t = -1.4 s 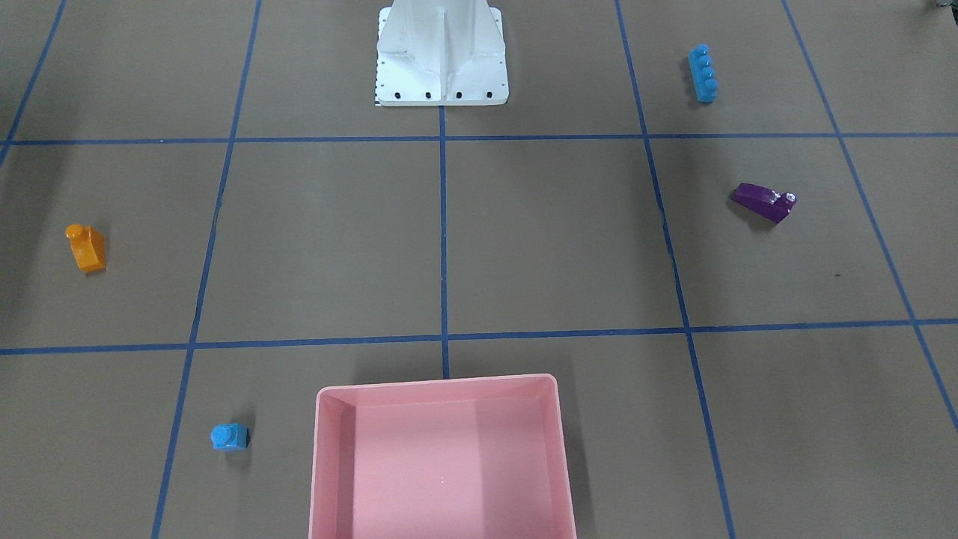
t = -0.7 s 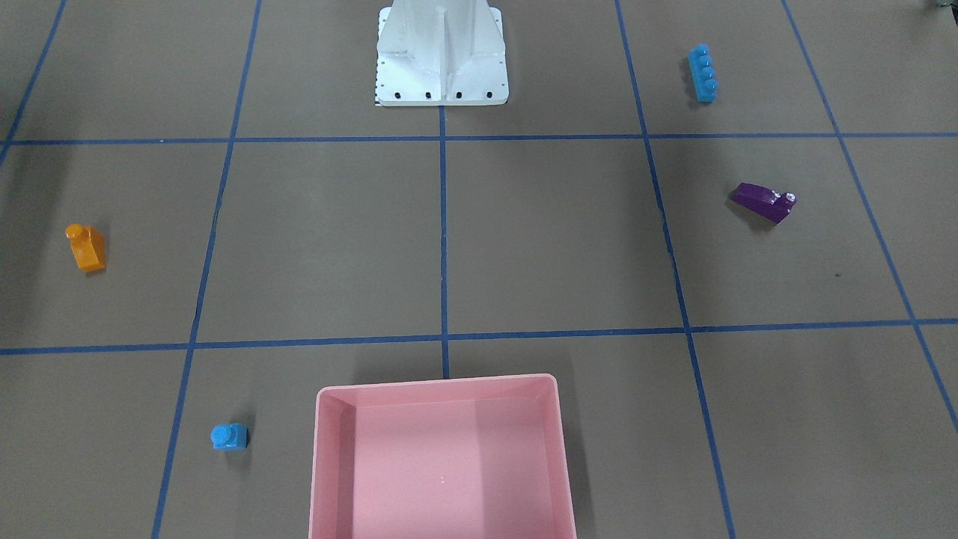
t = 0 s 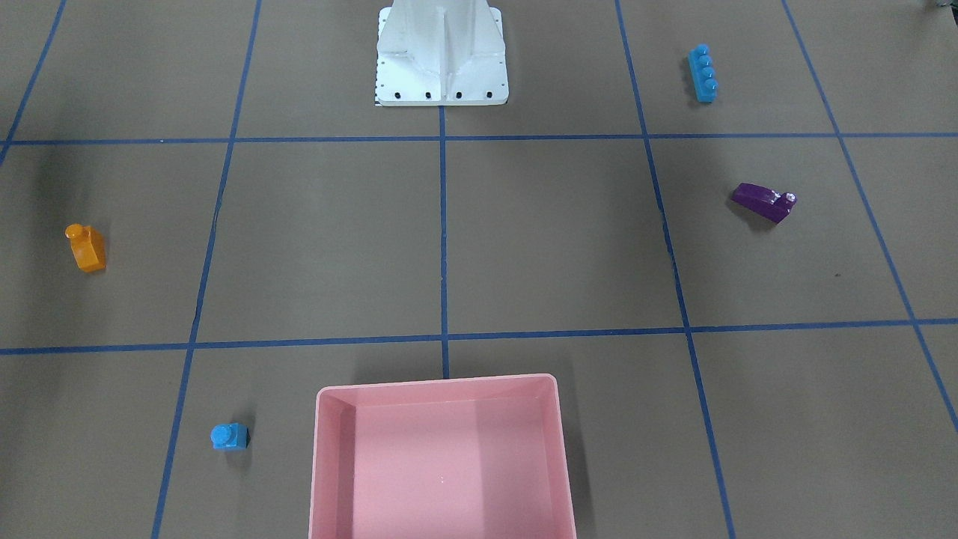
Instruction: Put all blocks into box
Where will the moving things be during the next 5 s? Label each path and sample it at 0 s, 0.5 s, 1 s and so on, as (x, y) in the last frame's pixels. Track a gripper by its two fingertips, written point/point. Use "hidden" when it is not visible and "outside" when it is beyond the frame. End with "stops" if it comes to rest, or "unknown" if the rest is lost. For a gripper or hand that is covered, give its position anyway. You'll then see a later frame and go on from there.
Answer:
orange block: (87, 249) (87, 249) (87, 249) (87, 249) (87, 249) (87, 249) (87, 250) (88, 255) (89, 260) (100, 270) (134, 290)
robot's left gripper: outside outside outside outside outside outside outside/(957, 174) outside/(948, 173) (925, 189)/(865, 165) (869, 176)/(814, 159) (874, 163)/(825, 168)
robot's right gripper: outside (40, 252)/outside (104, 250)/(43, 265) (108, 245)/(50, 259) (122, 232)/(67, 245) (119, 226)/(66, 238) (102, 232)/(81, 237) (78, 225)/(57, 230) (98, 235)/(76, 239) (128, 251)/(106, 255) (166, 268)/(144, 272)

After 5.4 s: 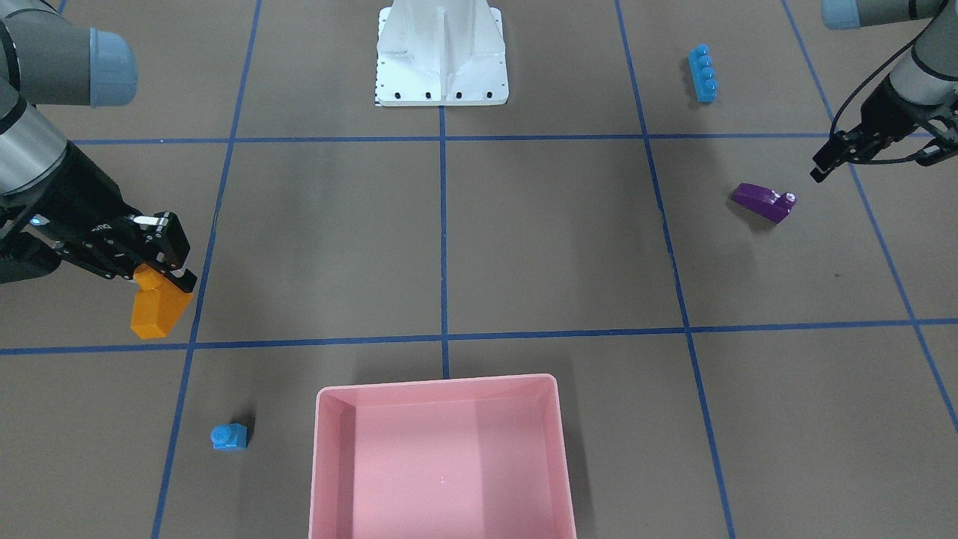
orange block: (159, 304) (184, 329) (210, 354) (235, 378) (253, 396) (271, 414) (295, 433) (340, 456) (384, 479) (419, 511) (419, 511)
purple block: (763, 202) (763, 202) (763, 202) (763, 201) (763, 195) (763, 189) (763, 183) (759, 177) (755, 171) (734, 181) (687, 197)
robot's left gripper: (857, 163)/(814, 179) (814, 176)/(777, 198) (794, 190)/(759, 213) (789, 195)/(755, 219) (790, 194)/(756, 217) (781, 199)/(763, 212) (769, 184)/(756, 192) (759, 169)/(746, 177) (760, 175)/(747, 182) (740, 187)/(728, 193) (709, 191)/(696, 196)
robot's right gripper: (196, 286)/(172, 290) (242, 322)/(215, 326) (265, 345)/(237, 348) (274, 357)/(244, 361) (277, 362)/(247, 366) (291, 376)/(261, 380) (332, 417)/(302, 420) (378, 456)/(349, 459) (411, 461)/(384, 465) (420, 462)/(363, 468) (368, 448)/(293, 455)

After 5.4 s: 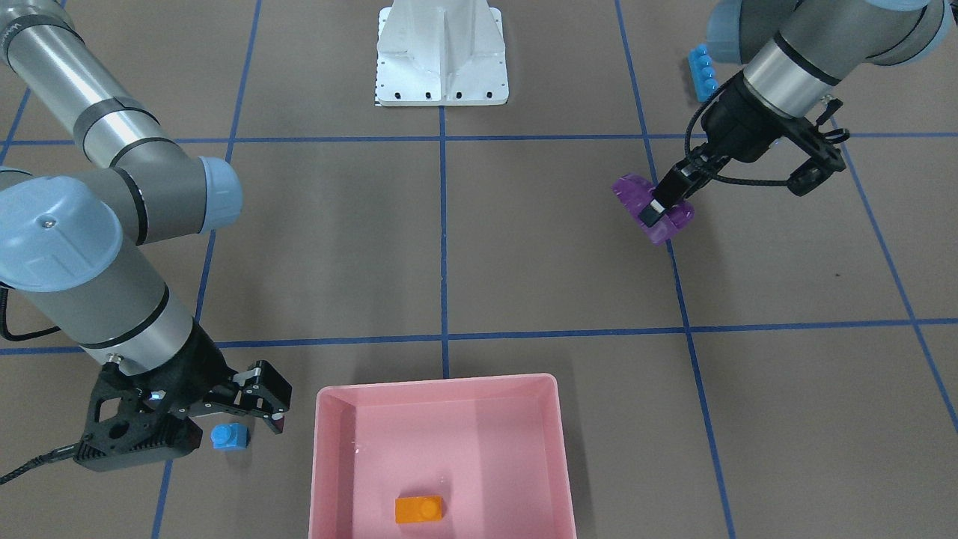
purple block: (653, 208) (585, 279) (518, 350) (458, 415) (461, 433) (463, 451) (464, 460) stops
small blue block: (229, 437) (229, 437) (229, 437) (229, 437) (229, 437) (229, 437) (228, 437) (225, 437) (217, 437) (238, 439) (263, 441)
robot's left gripper: (657, 215)/(645, 221) (576, 282)/(564, 293) (500, 356)/(485, 370) (474, 413)/(458, 428) (489, 429)/(474, 445) (490, 427)/(470, 448) (491, 412)/(451, 453) (484, 359)/(436, 399) (589, 239)/(540, 268) (683, 178)/(633, 199) (733, 149)/(678, 163)
robot's right gripper: (285, 428)/(210, 441) (242, 419)/(169, 442) (239, 418)/(169, 442) (241, 429)/(176, 454) (249, 428)/(184, 452) (269, 429)/(207, 452) (264, 434)/(206, 455) (243, 445)/(220, 453) (240, 443)/(216, 452) (206, 452)/(178, 462) (256, 457)/(228, 463)

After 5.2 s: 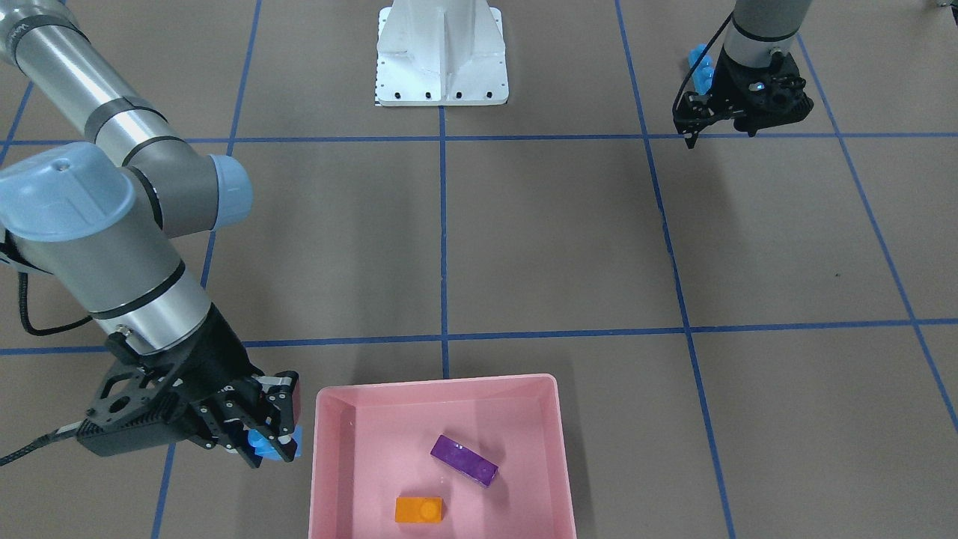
small blue block: (274, 442) (307, 443) (340, 444) (370, 445) stops
robot's left gripper: (747, 134)/(692, 144) (768, 102)/(713, 106) (751, 82)/(701, 84) (738, 78)/(692, 79) (755, 74)/(711, 74) (736, 64)/(693, 65) (724, 65)/(682, 65) (718, 69)/(678, 68) (711, 70)/(679, 68) (714, 71)/(682, 69) (702, 70)/(686, 70)
robot's right gripper: (294, 456)/(266, 461) (367, 463)/(340, 467) (387, 463)/(346, 469) (411, 455)/(336, 466) (394, 426)/(321, 441) (302, 380)/(233, 394) (232, 307)/(164, 320) (186, 279)/(120, 294) (131, 251)/(65, 267) (109, 243)/(44, 260) (69, 219)/(4, 236)

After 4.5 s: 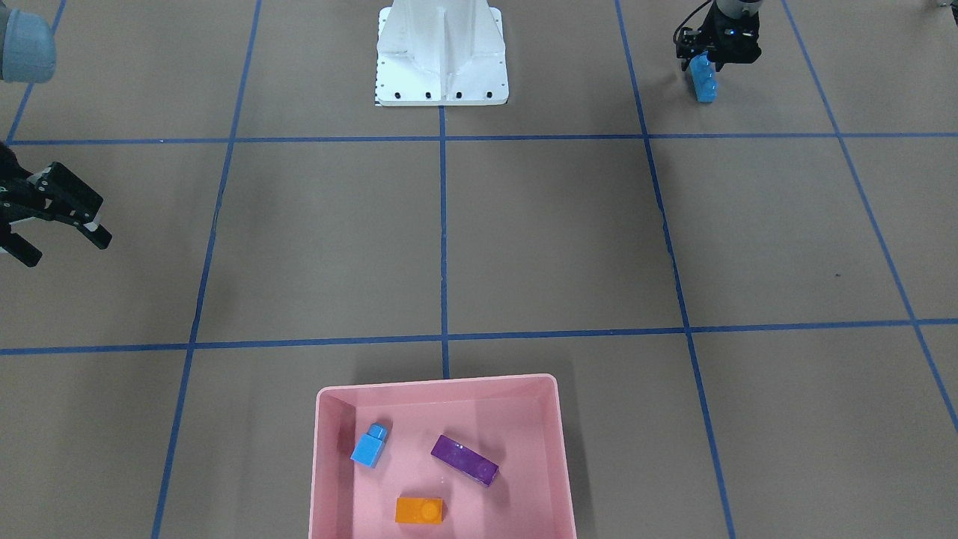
long blue block: (702, 73) (694, 70) (669, 66) (629, 61) (599, 64) (578, 74) (556, 84) (544, 95) (537, 107) (530, 118) (518, 136)
robot's left gripper: (714, 71)/(682, 69) (702, 70)/(686, 70) (679, 56)/(664, 56) (640, 57)/(626, 55) (586, 58)/(574, 54) (561, 62)/(549, 57) (548, 82)/(536, 76) (541, 100)/(530, 95) (537, 107)/(525, 102) (531, 116)/(519, 111) (531, 142)/(519, 137)
robot's right gripper: (109, 243)/(44, 260) (70, 219)/(5, 237) outside outside outside outside outside outside outside outside outside

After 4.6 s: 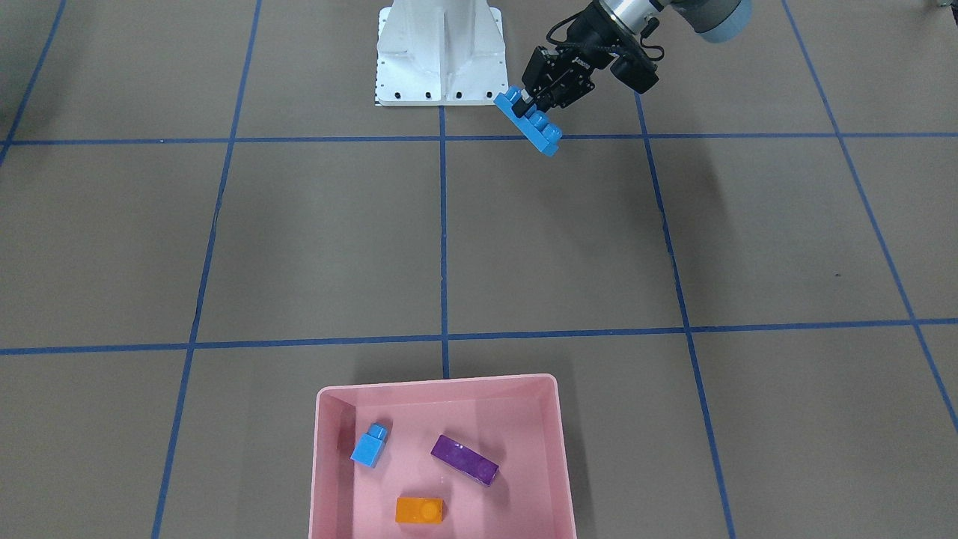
long blue block: (528, 121) (514, 142) (499, 163) (462, 256) (424, 352) (472, 425) (485, 429) (487, 414) stops
robot's left gripper: (528, 121)/(516, 116) (532, 148)/(520, 143) (500, 163)/(487, 158) (446, 217)/(432, 215) (419, 335)/(406, 342) (470, 425)/(462, 441) (480, 410)/(460, 447) (496, 406)/(474, 454) (585, 391)/(553, 437) (715, 385)/(666, 413) (799, 341)/(741, 350)
robot's right gripper: outside outside outside outside outside outside outside outside outside (3, 311)/outside (268, 376)/(236, 386)

